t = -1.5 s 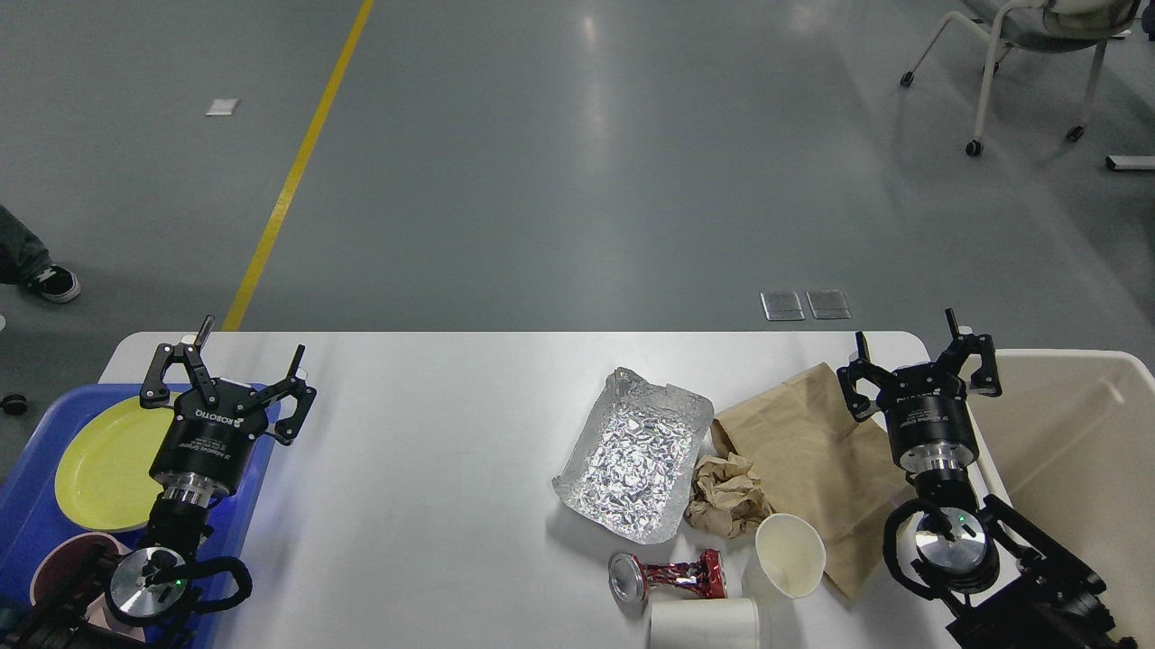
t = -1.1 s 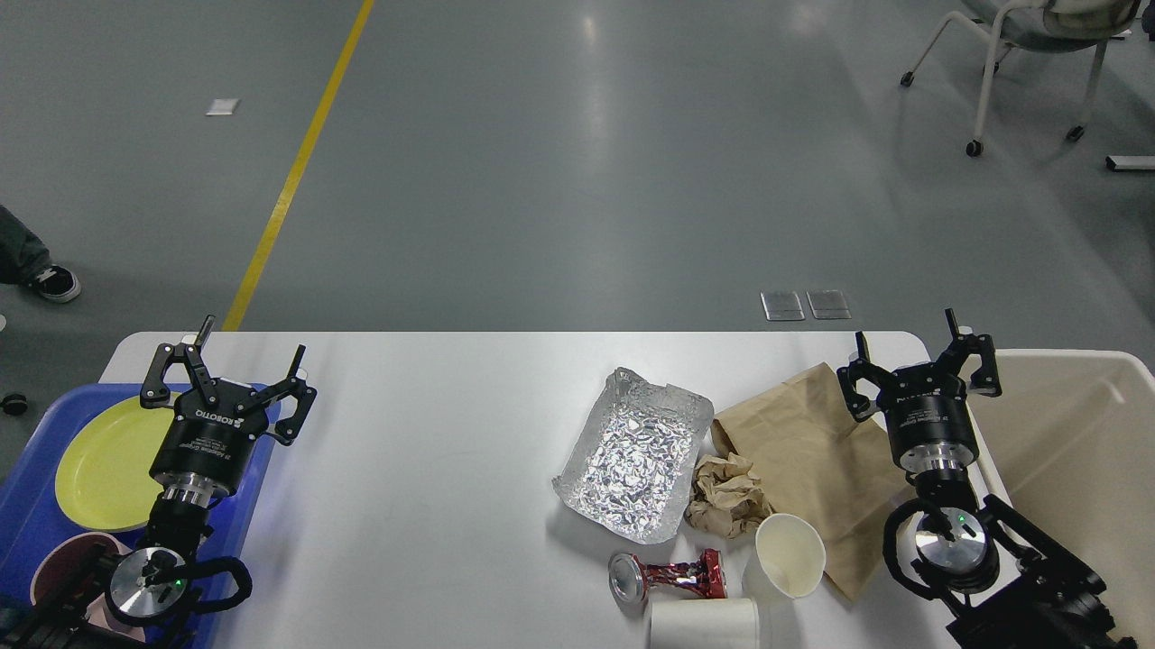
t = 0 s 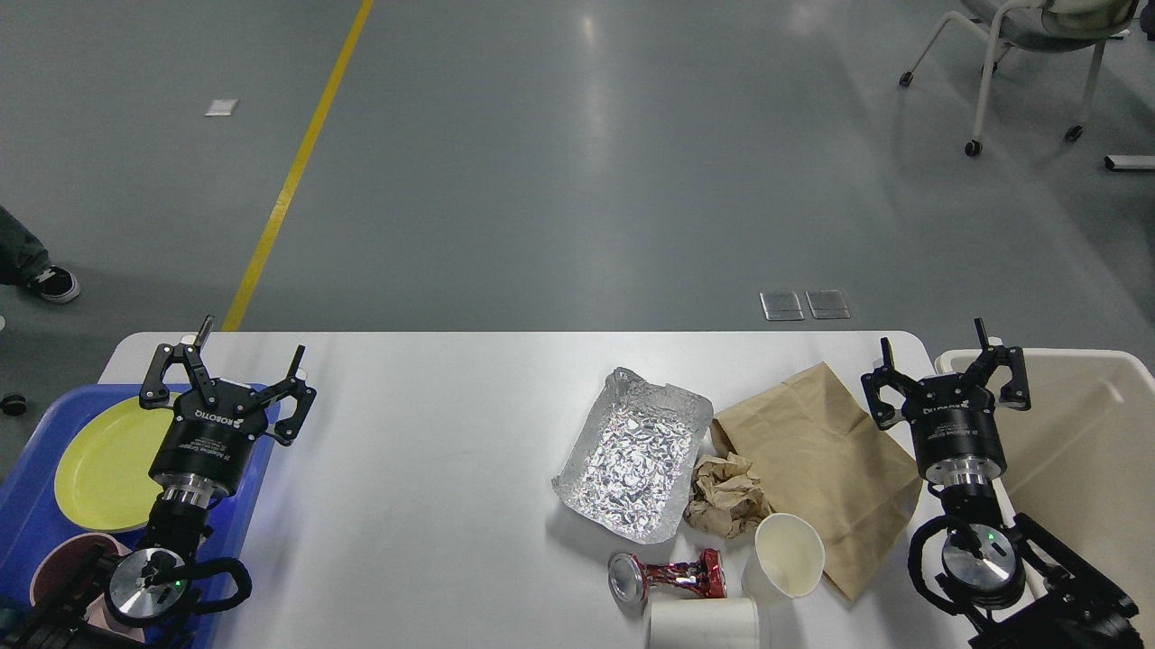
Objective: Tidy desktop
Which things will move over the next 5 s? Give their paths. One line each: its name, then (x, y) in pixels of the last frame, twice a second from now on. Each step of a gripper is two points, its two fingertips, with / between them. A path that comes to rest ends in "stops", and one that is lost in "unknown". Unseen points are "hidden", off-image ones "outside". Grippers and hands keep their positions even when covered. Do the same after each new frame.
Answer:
robot's right gripper: (973, 315)/(889, 334) (972, 316)/(889, 335) (1026, 213)/(935, 255) (918, 112)/(908, 192) (816, 243)/(905, 270) (858, 342)/(976, 340) (841, 346)/(950, 348) (898, 377)/(979, 365) (861, 441)/(925, 424) (798, 469)/(857, 471) (849, 476)/(849, 476)

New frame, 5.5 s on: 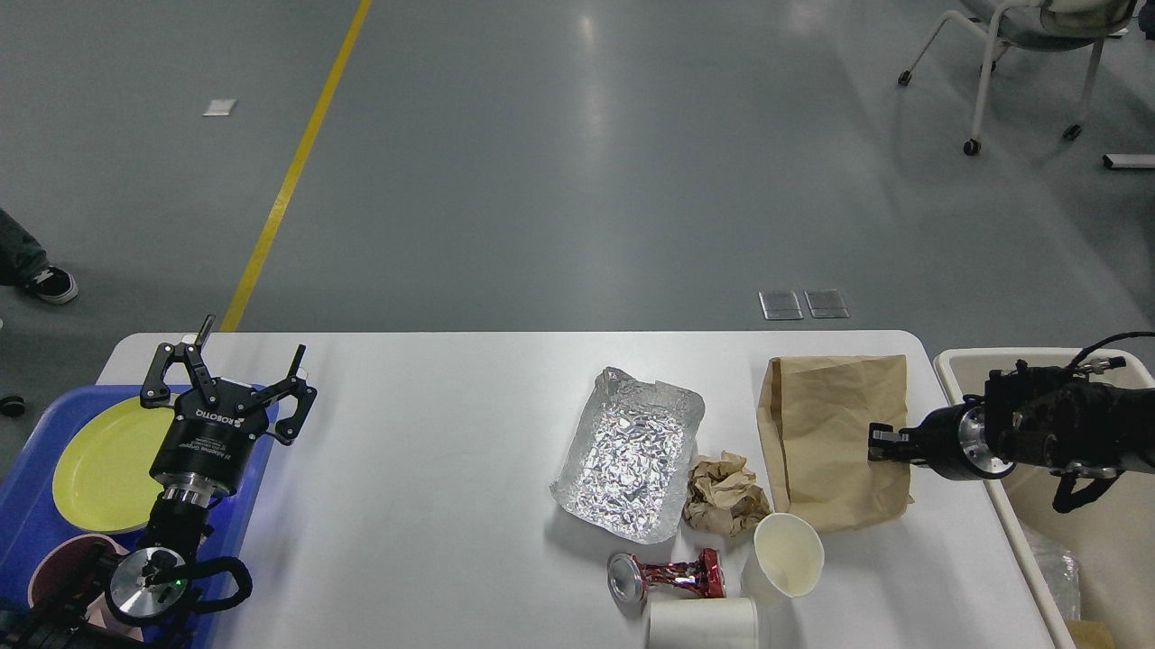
flat brown paper bag: (836, 442) (914, 395) (1037, 384) (1137, 434) (1133, 505) (1112, 526) (1102, 552) (1090, 582) stops
robot's right gripper: (874, 450)/(874, 450) (944, 408)/(944, 408) (1088, 392)/(1088, 392) outside outside outside (1125, 537)/outside (1122, 514)/outside (1091, 429)/(1152, 491) (1007, 387)/(1101, 420) (879, 364)/(996, 373)

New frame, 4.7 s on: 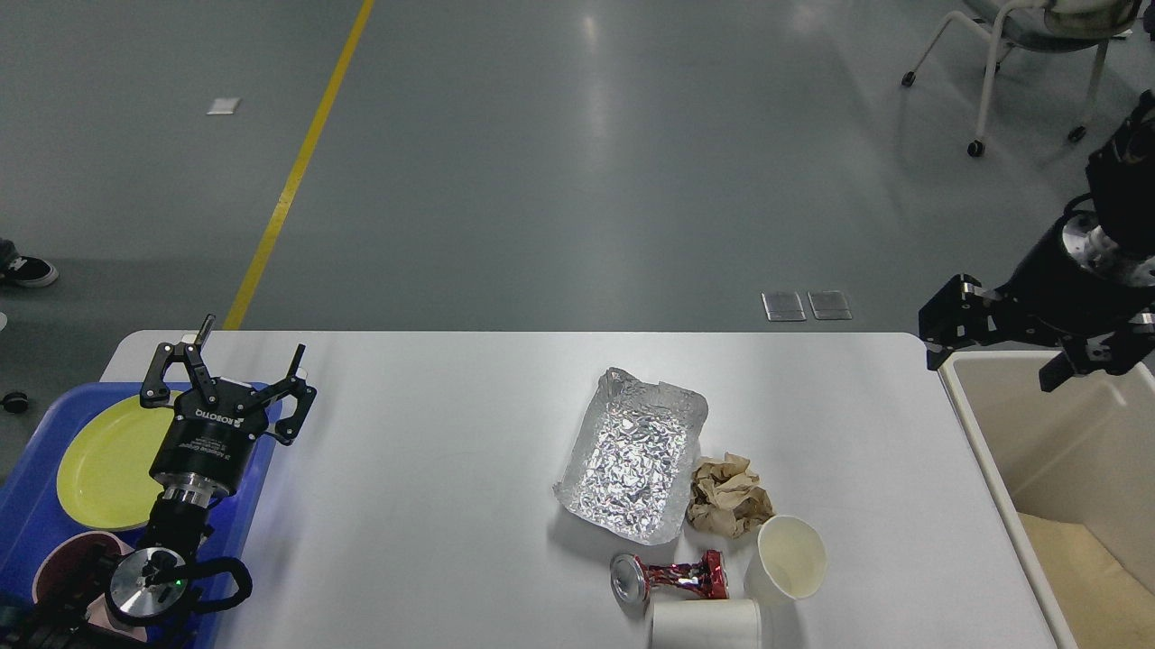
aluminium foil tray: (632, 456) (632, 456) (632, 456) (632, 456) (632, 456) (632, 456) (632, 456) (630, 454) (622, 450) (652, 419) (727, 367)
crumpled brown paper ball: (727, 496) (727, 496) (727, 496) (727, 496) (727, 496) (727, 496) hidden hidden hidden (749, 481) (749, 481)
robot's right gripper: (930, 358)/(1035, 375) (864, 374)/(980, 379) (849, 424)/(961, 428) (820, 449)/(922, 456) (665, 424)/(745, 437) (618, 470)/(687, 491) (627, 493)/(693, 517) (665, 511)/(665, 511) (665, 508)/(665, 508) (704, 474)/(704, 474) (817, 393)/(817, 393)

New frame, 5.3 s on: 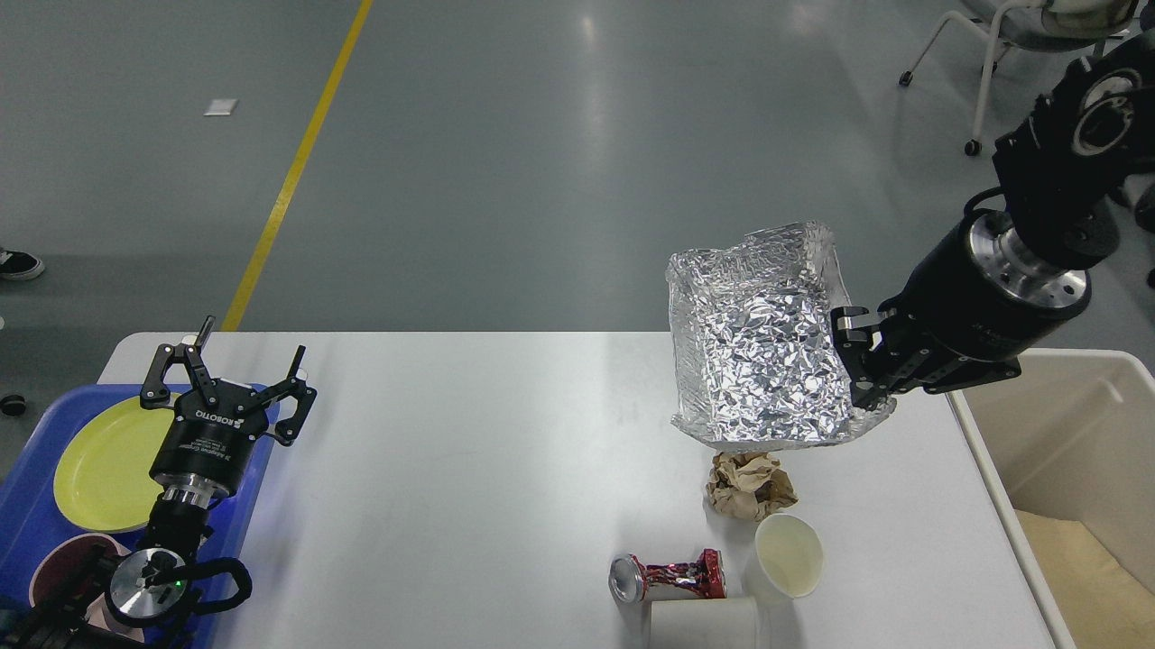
aluminium foil tray: (769, 339) (1034, 328) (1137, 396) (1126, 459) (1119, 525) (1122, 530) (1081, 580) stops
robot's right gripper: (854, 391)/(854, 391) (1076, 394)/(1076, 394) outside outside outside outside outside (1095, 434)/outside (935, 354)/(1030, 377) (852, 376)/(968, 380) (857, 360)/(970, 369)

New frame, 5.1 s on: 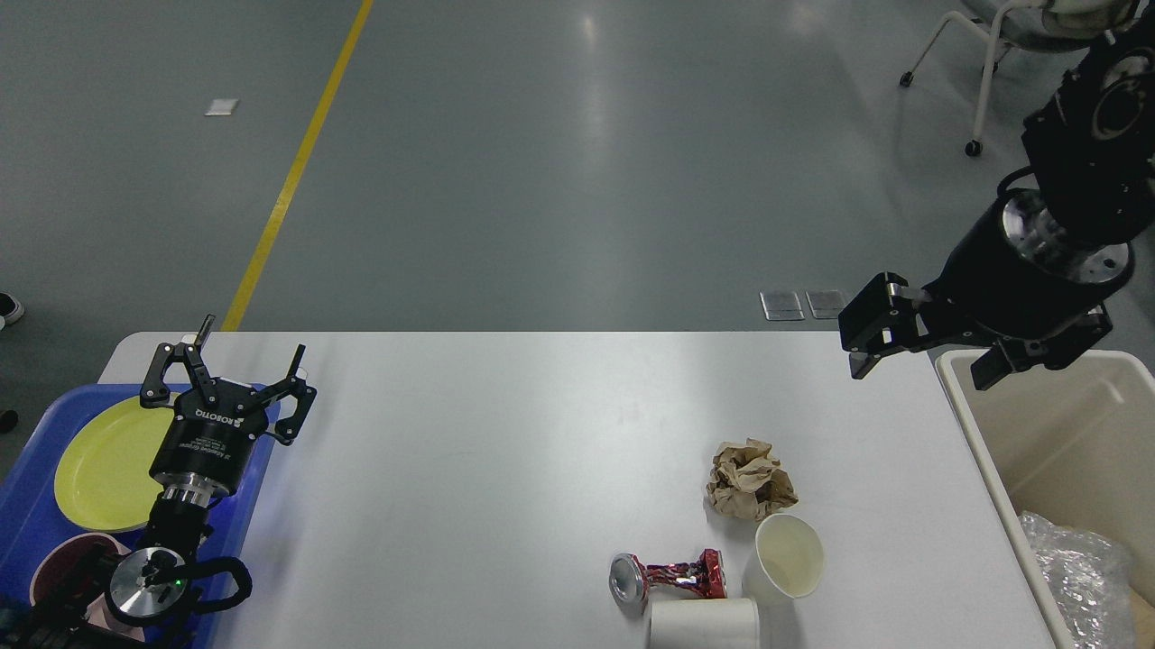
crumpled brown paper ball: (749, 481) (751, 482) (753, 483) (748, 489) (742, 497) (745, 491) (791, 450) (890, 404) (1003, 384) (1134, 465) (1120, 554)
robot's right gripper: (855, 362)/(967, 372) (777, 407)/(862, 414) (726, 450)/(796, 464) (713, 477)/(781, 491) (741, 505)/(741, 505) (745, 497)/(745, 497) (781, 459)/(781, 459) (843, 403)/(843, 403) (994, 374)/(994, 374) outside (1140, 563)/(1140, 563)

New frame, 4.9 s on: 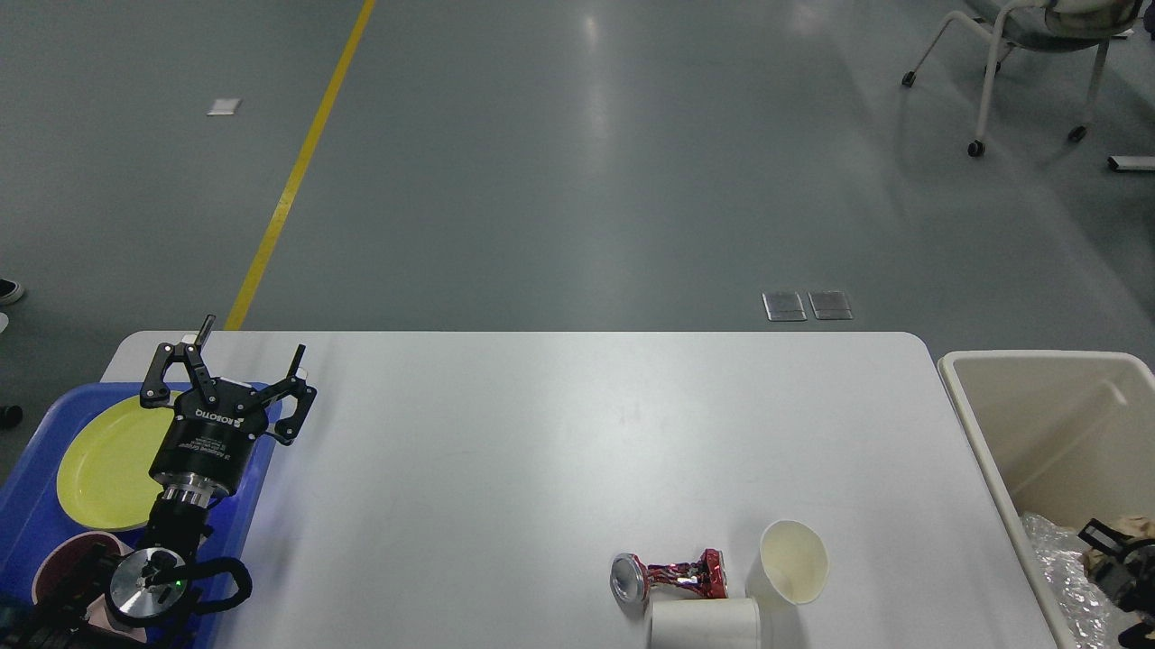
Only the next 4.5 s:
crumpled brown paper ball: (1123, 550) (1100, 566) (1079, 574) (1067, 579) stops
robot's right gripper: (1143, 559)/(1143, 559) (1103, 535)/outside (1102, 525)/outside (1103, 496)/outside (995, 394)/(1084, 423) (876, 322)/(986, 325) (859, 347)/(979, 349) (842, 425)/(948, 434) (778, 517)/(861, 531) (797, 558)/(850, 566)

